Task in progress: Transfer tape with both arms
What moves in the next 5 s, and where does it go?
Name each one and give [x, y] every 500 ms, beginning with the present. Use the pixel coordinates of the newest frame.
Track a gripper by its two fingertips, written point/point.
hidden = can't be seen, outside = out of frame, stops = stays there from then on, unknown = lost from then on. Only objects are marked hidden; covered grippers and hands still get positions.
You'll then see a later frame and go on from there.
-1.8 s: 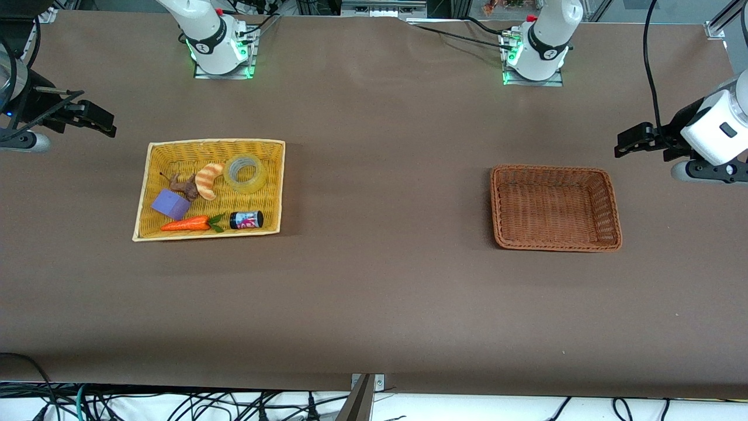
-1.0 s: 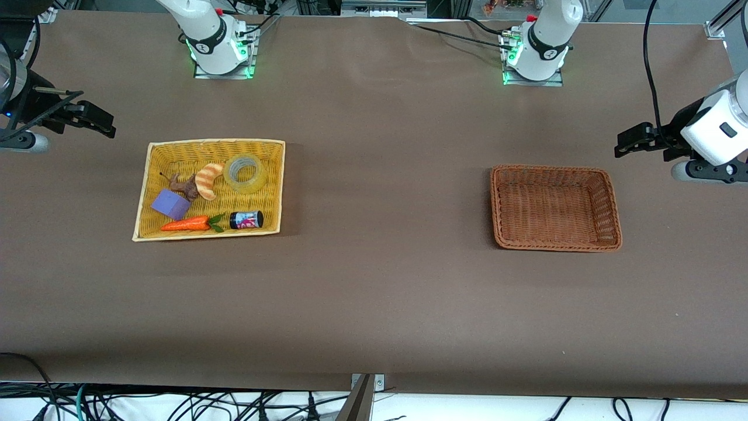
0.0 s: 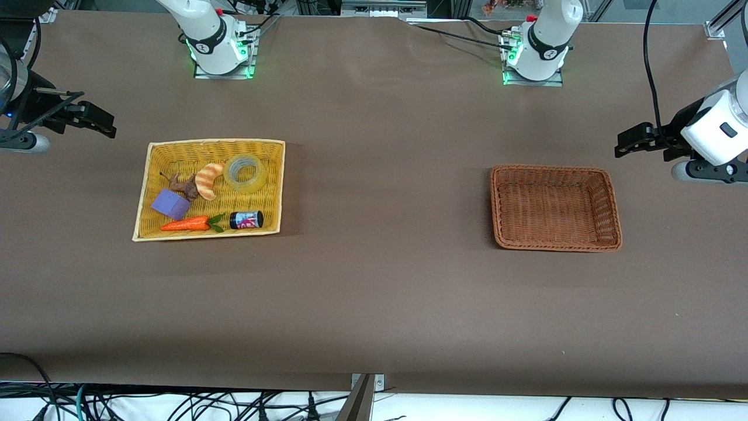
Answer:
yellowish tape roll: [244, 173] [244, 173] [244, 173] [244, 173] [244, 173] [244, 173] [290, 176] [343, 180] [402, 186] [419, 192] [420, 193]
robot's left gripper: [617, 153]/[662, 156] [617, 153]/[662, 156] [618, 153]/[663, 156] [618, 153]/[663, 156] [618, 154]/[662, 157] [598, 175]/[638, 178] [595, 194]/[634, 196] [582, 211]/[619, 212] [541, 218]/[576, 218] [510, 215]/[544, 213] [465, 208]/[496, 205]
robot's right gripper: [66, 129]/[112, 133] [68, 129]/[114, 133] [78, 135]/[123, 138] [147, 162]/[184, 152] [204, 184]/[233, 169] [227, 190]/[242, 181] [225, 186]/[231, 183] [287, 175]/[295, 173] [385, 189]/[392, 189] [382, 190]/[405, 189] [253, 202]/[289, 200]

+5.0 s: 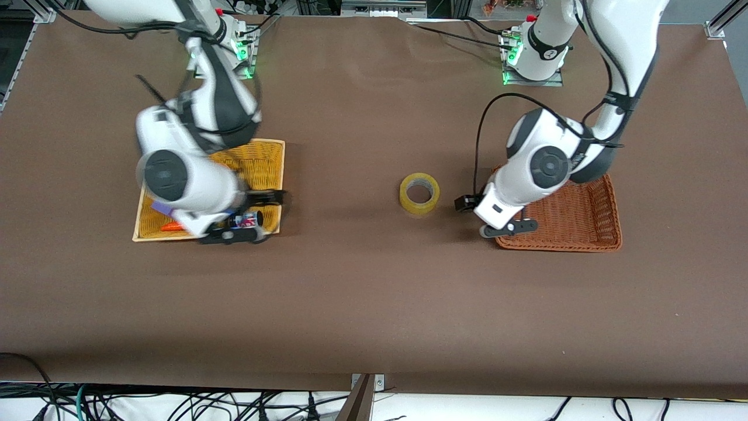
yellowish tape roll: [420, 193] [420, 193] [420, 193] [420, 193] [430, 195] [488, 205] [532, 208] [547, 207] stops
robot's left gripper: [462, 207]/[493, 204] [423, 198]/[453, 195] [420, 194]/[449, 192] [427, 196]/[442, 194] [437, 197]/[444, 196] [504, 207]/[513, 208] [558, 211]/[567, 213] [562, 211]/[570, 213] [556, 212]/[563, 214] [547, 201]/[566, 205] [567, 188]/[604, 194]
robot's right gripper: [241, 204]/[277, 201] [121, 206]/[162, 203] [85, 159]/[129, 157] [68, 148]/[113, 147] stops

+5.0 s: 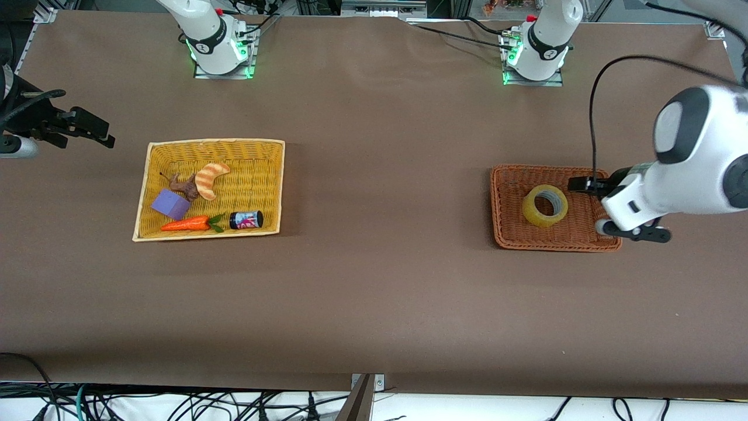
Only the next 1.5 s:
robot's left gripper: [570, 187]/[607, 193] [615, 161]/[661, 166] [624, 132]/[671, 135] [618, 146]/[664, 149]

